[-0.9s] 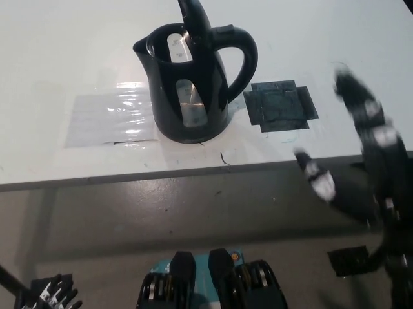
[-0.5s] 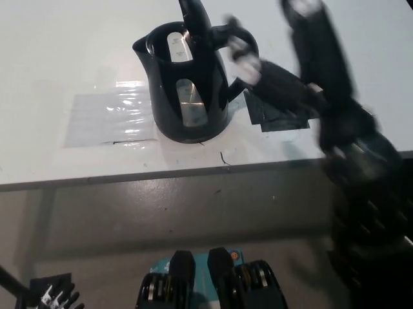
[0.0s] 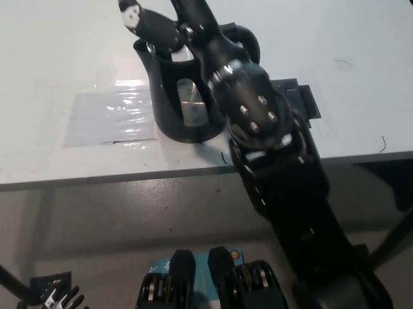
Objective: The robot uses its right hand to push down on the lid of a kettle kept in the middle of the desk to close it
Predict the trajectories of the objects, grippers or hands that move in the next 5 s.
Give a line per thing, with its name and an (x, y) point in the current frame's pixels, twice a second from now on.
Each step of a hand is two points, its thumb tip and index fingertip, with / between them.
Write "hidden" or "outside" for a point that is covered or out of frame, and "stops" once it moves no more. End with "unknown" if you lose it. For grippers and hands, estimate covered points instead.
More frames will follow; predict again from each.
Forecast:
black kettle lid: (194, 15) (194, 15) (194, 15) (194, 15) (192, 14) (184, 18) (174, 30) (172, 32) (174, 30) (172, 33) (169, 41)
left robot hand: (21, 303)/(65, 283) (25, 307)/(61, 294) (24, 308)/(61, 295) (25, 307)/(64, 290) (29, 302)/(73, 278) (40, 301)/(83, 276) (54, 301)/(101, 267) (75, 284)/(117, 267) (86, 280)/(126, 265) (88, 276)/(128, 259) (88, 269)/(128, 252)
right robot hand: (117, 0)/(156, 0) (122, 0)/(165, 0) (143, 0)/(178, 0) (149, 0)/(181, 0) (159, 0)/(182, 0) (171, 2)/(189, 0) (177, 12)/(192, 0) (174, 4)/(187, 0) (159, 0)/(179, 0) (159, 0)/(179, 0) (155, 3)/(171, 0)

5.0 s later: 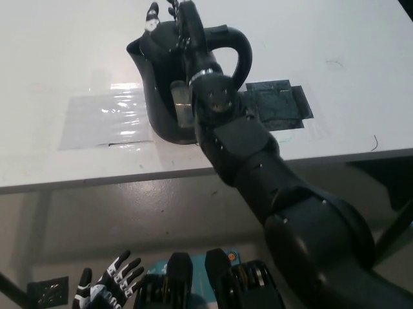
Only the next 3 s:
black kettle lid: (169, 41) (170, 42) (179, 37) (177, 39) (170, 42) (174, 41) (176, 40)
left robot hand: (88, 269)/(128, 252) (85, 267)/(127, 250) (81, 275)/(123, 258) (79, 276)/(121, 259) (30, 279)/(74, 256) (31, 271)/(75, 247) (32, 266)/(76, 242)
right robot hand: (155, 3)/(171, 0) (146, 18)/(167, 0) (159, 61)/(181, 2) (295, 147)/(319, 106) (388, 226)/(412, 183) (386, 218)/(407, 183) (385, 213)/(403, 183)

